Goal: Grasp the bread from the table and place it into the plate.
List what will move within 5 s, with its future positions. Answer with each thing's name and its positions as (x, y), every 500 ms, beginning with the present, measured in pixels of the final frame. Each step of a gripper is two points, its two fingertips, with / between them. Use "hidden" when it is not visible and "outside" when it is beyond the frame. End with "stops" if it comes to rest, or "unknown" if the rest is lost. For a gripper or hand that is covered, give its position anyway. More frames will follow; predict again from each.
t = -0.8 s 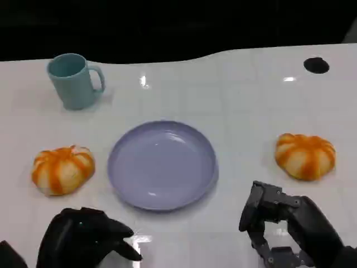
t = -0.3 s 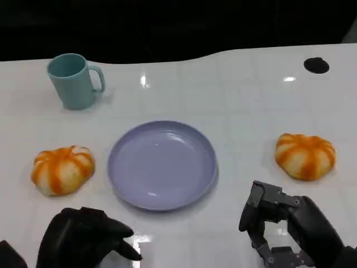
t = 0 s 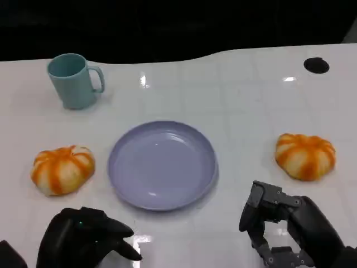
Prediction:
orange-striped bread roll: (305, 157) (305, 157) (305, 157) (305, 157) (305, 157) (305, 157) (305, 157) (305, 156) (305, 156) (298, 149) (291, 141)
left gripper: (141, 259)/(133, 233) (141, 255)/(133, 229) stops
right gripper: (249, 230)/(241, 229) (245, 218)/(234, 215) (249, 194)/(237, 164) (271, 189)/(249, 144) (288, 185)/(259, 130) (296, 184)/(266, 130) (299, 184)/(273, 135) (297, 180)/(277, 139) (296, 176)/(281, 142) (287, 171)/(274, 140) (278, 166)/(267, 137)

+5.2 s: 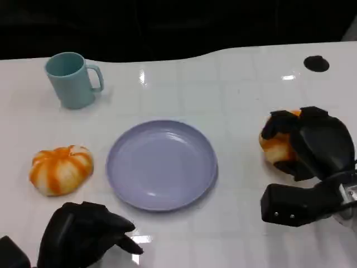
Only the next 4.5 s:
orange-striped bread roll: (288, 138) (242, 130) (215, 138) (189, 146) (171, 166) stops
right gripper: (274, 164)/(264, 136) (231, 156)/(220, 128) (209, 164)/(194, 132) (187, 172)/(167, 135) (176, 178)/(156, 136) (177, 182)/(157, 133) (195, 184)/(171, 140) (221, 196)/(204, 188) (242, 214)/(233, 214) (248, 223)/(240, 222)

